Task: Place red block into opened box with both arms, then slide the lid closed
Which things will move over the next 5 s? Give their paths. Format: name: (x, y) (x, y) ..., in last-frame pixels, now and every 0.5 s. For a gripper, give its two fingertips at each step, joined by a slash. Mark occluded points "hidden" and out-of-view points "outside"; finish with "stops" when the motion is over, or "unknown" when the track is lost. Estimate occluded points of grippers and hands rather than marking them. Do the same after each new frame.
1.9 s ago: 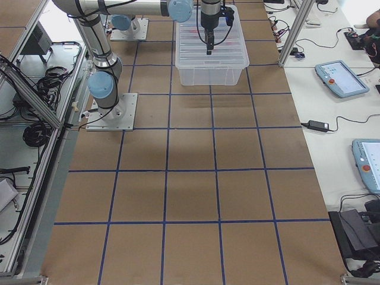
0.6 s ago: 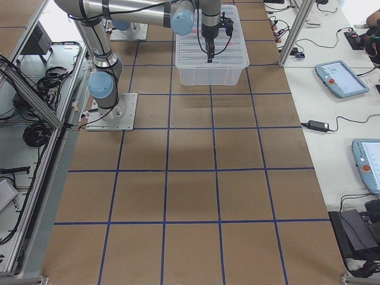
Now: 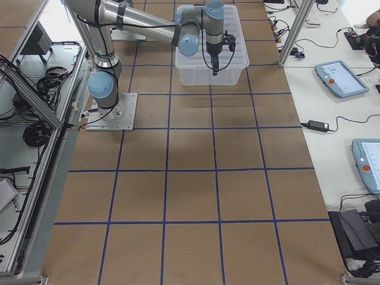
clear plastic box lid: (210, 35) (210, 35) (210, 40) (211, 48) (211, 55) stops
black robot gripper: (215, 75)/(215, 72) (217, 77)/(217, 75) (218, 83)/(218, 80) (218, 92)/(218, 89) (218, 95)/(218, 92) (216, 77)/(216, 74) (214, 59)/(214, 56) (210, 51)/(211, 49) stops

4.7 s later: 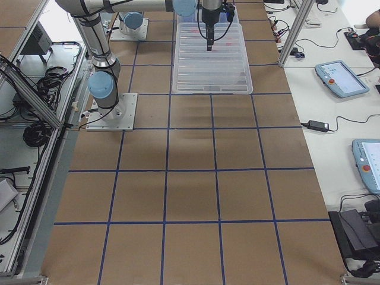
black robot gripper: (209, 50)/(210, 48) (209, 51)/(210, 48) (209, 51)/(210, 49) (209, 51)/(210, 49) (209, 51)/(210, 49) (209, 51)/(210, 49) (210, 57)/(211, 54) (212, 75)/(213, 72) (213, 91)/(214, 88) (212, 102)/(213, 99) (212, 107)/(213, 103)

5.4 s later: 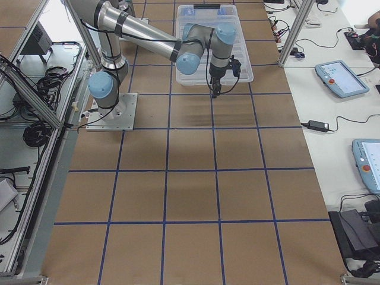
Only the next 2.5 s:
clear plastic box lid: (212, 46) (211, 40) (210, 35) stops
black robot gripper: (214, 98)/(216, 95) (214, 87)/(216, 84) (214, 75)/(215, 72) (211, 61)/(211, 58) (208, 46)/(208, 44) (207, 47)/(207, 45)

